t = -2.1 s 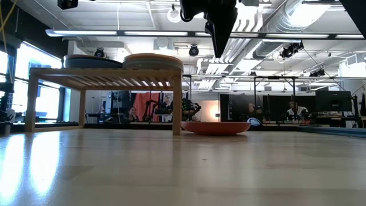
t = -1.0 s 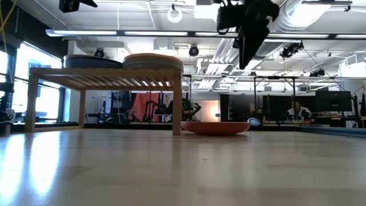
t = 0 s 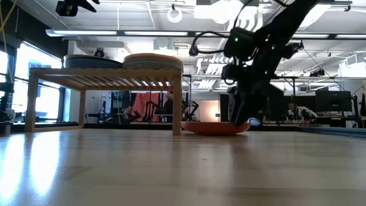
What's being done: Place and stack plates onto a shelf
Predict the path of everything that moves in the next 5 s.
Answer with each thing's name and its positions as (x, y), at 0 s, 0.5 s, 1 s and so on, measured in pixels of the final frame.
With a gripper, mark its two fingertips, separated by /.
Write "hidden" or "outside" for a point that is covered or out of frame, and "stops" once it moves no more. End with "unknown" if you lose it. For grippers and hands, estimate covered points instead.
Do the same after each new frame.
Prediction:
red plate: (216, 128) (216, 128) (231, 119) (247, 100) (235, 66) (223, 32) (202, 18) (174, 18) (162, 16) stops
robot's left gripper: (96, 12)/(99, 6) (96, 12)/(98, 6) (95, 12)/(98, 6) (95, 12)/(97, 6) (90, 13)/(93, 7) (91, 13)/(95, 7) (91, 15)/(96, 10) (90, 20)/(96, 15) (108, 16)/(113, 11) (126, 22)/(130, 17) (129, 29)/(133, 25)
robot's right gripper: (235, 124)/(232, 123) (235, 134)/(234, 133) (234, 116)/(234, 116) (243, 94)/(243, 94) (247, 52)/(247, 52) (233, 17)/(233, 17) (211, 5)/(211, 5) (195, 17)/(195, 17) (187, 13)/(187, 13) stops

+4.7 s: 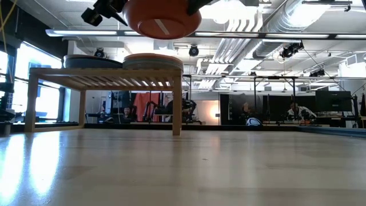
red plate: (162, 15) (164, 17) (166, 19) (165, 19) (165, 18) (163, 18) (160, 16) (150, 20) (129, 31) (107, 43) (95, 49)
robot's left gripper: (127, 25)/(132, 20) (131, 28)/(133, 26) (132, 28)/(132, 27) (132, 28)/(132, 28) (131, 31)/(132, 30) (129, 34)/(133, 30) (131, 32)/(132, 32) (129, 31)/(129, 31) (104, 37)/(104, 37) (75, 41)/(75, 41) (65, 45)/(65, 45)
robot's right gripper: (187, 14)/(187, 14) (191, 16)/(191, 16) (191, 15)/(191, 15) (189, 14)/(189, 14) (188, 13)/(188, 13) (186, 12)/(186, 12) (184, 11)/(184, 11) (190, 11)/(186, 9) outside (208, 3)/(204, 3) (210, 5)/(207, 4)

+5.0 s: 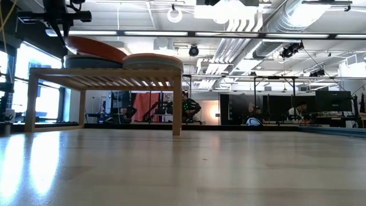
red plate: (95, 49) (96, 53) (96, 55) (97, 58) stops
robot's left gripper: (65, 45)/(65, 45) (67, 51)/(67, 51) (70, 51)/(75, 51) (65, 50)/(72, 50) (84, 44)/(90, 41) (106, 23)/(110, 18) outside outside outside (82, 26)/(75, 19) (90, 46)/(84, 41)
robot's right gripper: (210, 5)/(207, 4) (210, 5)/(207, 4) (210, 4)/(206, 4) (210, 4)/(206, 4) (210, 4)/(207, 5) (208, 13)/(208, 15) (203, 17)/(205, 19) (199, 14)/(203, 18) stops

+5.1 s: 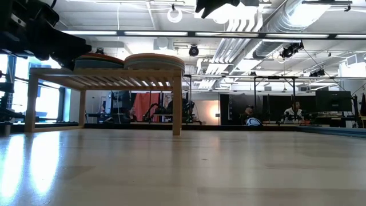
robot's right gripper: (197, 13)/(201, 17) (205, 8)/(209, 12) (256, 9)/(259, 12) (273, 32)/(273, 38) (274, 58)/(273, 64) (281, 57)/(278, 63) (291, 55)/(287, 61) (288, 65)/(285, 70) stops

